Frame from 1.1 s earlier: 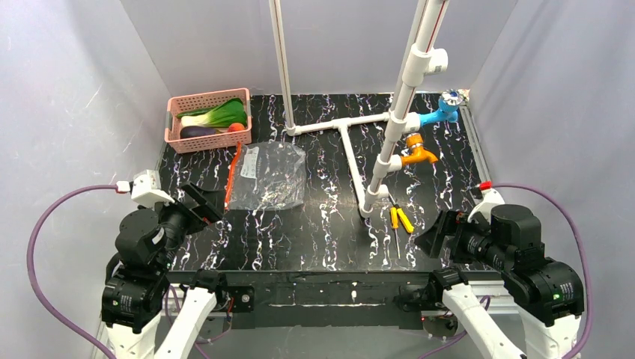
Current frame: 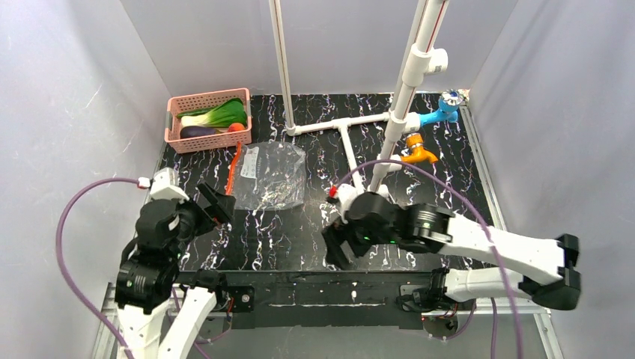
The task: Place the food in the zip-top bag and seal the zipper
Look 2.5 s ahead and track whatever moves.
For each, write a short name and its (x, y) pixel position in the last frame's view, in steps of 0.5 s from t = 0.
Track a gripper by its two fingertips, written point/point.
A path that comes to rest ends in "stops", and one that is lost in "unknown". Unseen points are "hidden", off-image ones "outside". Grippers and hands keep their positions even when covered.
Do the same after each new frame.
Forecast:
clear zip-top bag with orange zipper: (266, 177) (266, 177) (266, 177) (266, 177) (276, 175) (286, 173)
robot's left gripper: (206, 207)/(233, 198) (223, 193)/(248, 181) (221, 178)/(241, 167) (232, 175)/(246, 169) (243, 173)/(247, 172) (254, 170)/(254, 170)
robot's right gripper: (326, 260)/(347, 238) (291, 225)/(314, 203) (292, 230)/(315, 207) (293, 232)/(316, 210) (292, 233)/(317, 213) (295, 230)/(321, 212)

